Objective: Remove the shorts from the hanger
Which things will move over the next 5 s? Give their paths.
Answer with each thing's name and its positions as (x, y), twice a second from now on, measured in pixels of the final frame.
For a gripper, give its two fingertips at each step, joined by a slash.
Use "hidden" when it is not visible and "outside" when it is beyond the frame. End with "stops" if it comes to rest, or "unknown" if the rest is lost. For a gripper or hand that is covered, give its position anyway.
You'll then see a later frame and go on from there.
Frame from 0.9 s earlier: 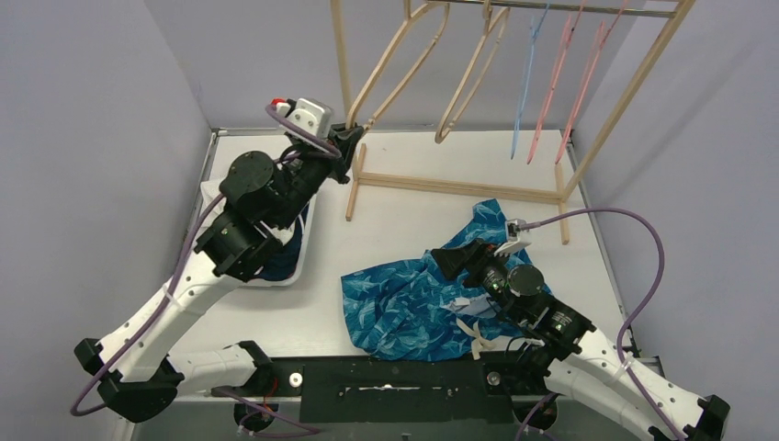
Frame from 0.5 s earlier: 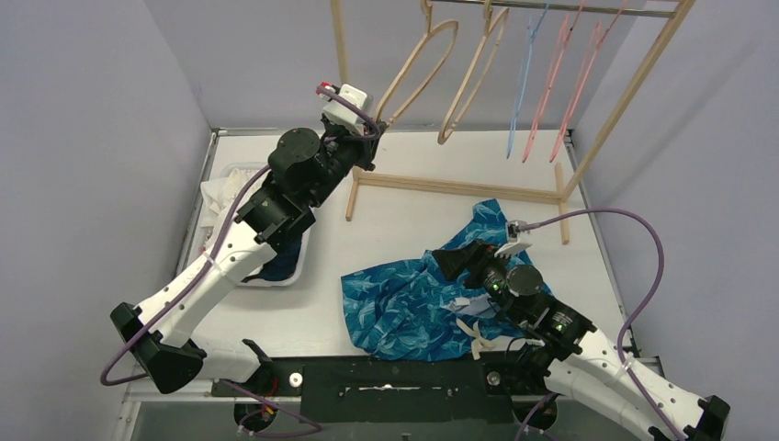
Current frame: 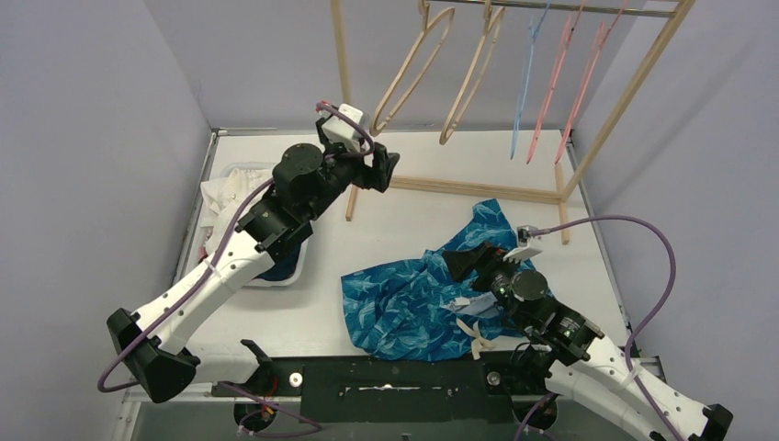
blue patterned shorts: (438, 296) (438, 296) (439, 296) (441, 295) (433, 288) (379, 264) (324, 240) (269, 215) (278, 248) (287, 244) (325, 260)
robot's left gripper: (365, 137)/(395, 152) (352, 226)/(377, 239) (436, 276)/(450, 302) (465, 290)/(475, 315) (462, 299)/(462, 299) (396, 250)/(396, 250) (294, 168)/(294, 168) (188, 101)/(188, 101) (238, 190)/(238, 190) (266, 180)/(266, 180) (352, 232)/(352, 232)
robot's right gripper: (446, 251)/(468, 256) (491, 271)/(512, 295) (508, 275)/(525, 304) (517, 275)/(531, 304) (518, 274)/(533, 304) (511, 273)/(526, 302) (500, 272)/(515, 300) (487, 268)/(503, 295) (485, 269)/(502, 296) (459, 263)/(482, 281) (437, 251)/(460, 256)

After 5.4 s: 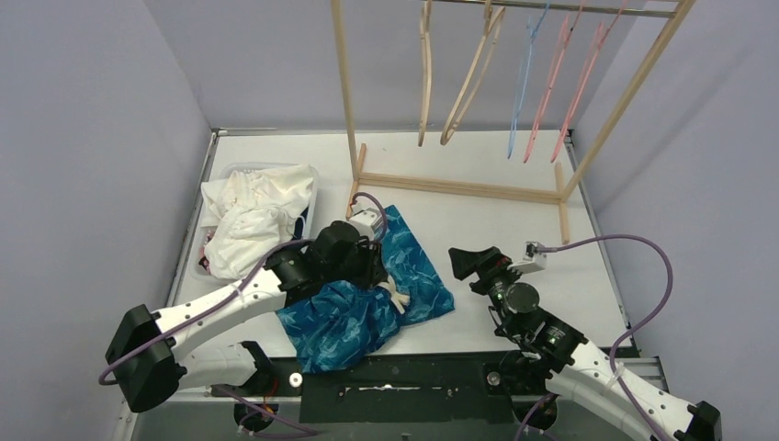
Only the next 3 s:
blue patterned shorts: (362, 298) (372, 292) (382, 286) (317, 203) (266, 217) (267, 234) (269, 235)
robot's left gripper: (379, 270)/(385, 273) (339, 270)/(370, 276) (375, 273)/(376, 273) (322, 196)/(324, 196) (231, 155)/(232, 154) (255, 209)/(284, 205) (198, 191)/(236, 180)
robot's right gripper: (452, 249)/(473, 259) (452, 257)/(474, 270) (452, 260)/(476, 274) (460, 260)/(483, 275) (460, 259)/(482, 275) (464, 253)/(490, 268) (504, 232)/(538, 250)

